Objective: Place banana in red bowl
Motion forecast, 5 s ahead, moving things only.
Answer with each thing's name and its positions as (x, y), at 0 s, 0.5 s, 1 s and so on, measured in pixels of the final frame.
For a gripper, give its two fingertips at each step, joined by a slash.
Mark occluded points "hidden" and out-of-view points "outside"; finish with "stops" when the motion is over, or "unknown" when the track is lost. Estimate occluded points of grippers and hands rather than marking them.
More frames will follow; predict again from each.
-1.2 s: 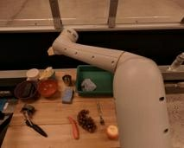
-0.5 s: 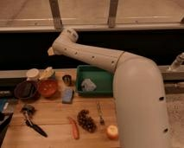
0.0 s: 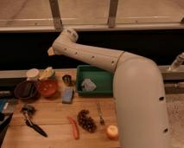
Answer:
robot's right gripper: (49, 54)/(65, 49) (49, 54)/(65, 49) (49, 54)/(65, 49) (42, 51)/(57, 45) (43, 60)/(58, 54) (43, 62)/(58, 55) (42, 68)/(56, 62) (40, 75)/(53, 68) (38, 78)/(51, 72) (41, 76)/(46, 75) (44, 74)/(45, 73)

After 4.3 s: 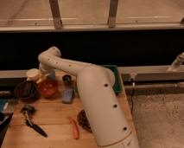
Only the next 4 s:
yellow banana: (45, 75) (46, 73) (46, 71) (47, 70) (47, 74) (48, 80) (48, 85) (47, 86) (47, 87)
robot's right gripper: (40, 77)/(47, 74) (43, 75)/(44, 75) (45, 69)/(46, 69) (47, 67)/(48, 66) (48, 71)/(49, 71) (46, 78)/(47, 78) (45, 83)/(49, 81) (39, 85)/(53, 79) (38, 84)/(55, 78)

